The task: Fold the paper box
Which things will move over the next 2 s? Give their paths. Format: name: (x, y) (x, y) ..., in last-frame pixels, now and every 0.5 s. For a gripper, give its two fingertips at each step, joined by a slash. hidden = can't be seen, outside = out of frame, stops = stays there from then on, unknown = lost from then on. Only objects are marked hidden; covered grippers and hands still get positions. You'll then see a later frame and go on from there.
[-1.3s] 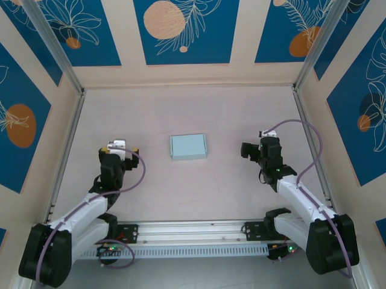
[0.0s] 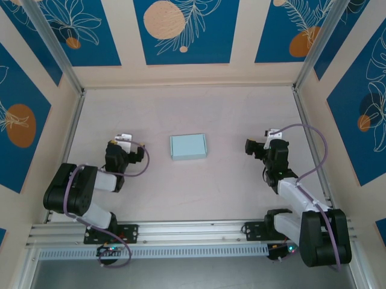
robot's right gripper: (252, 140)/(273, 142) (246, 138)/(266, 137) (241, 138)/(261, 136) (241, 136)/(259, 134) (243, 135)/(262, 134)

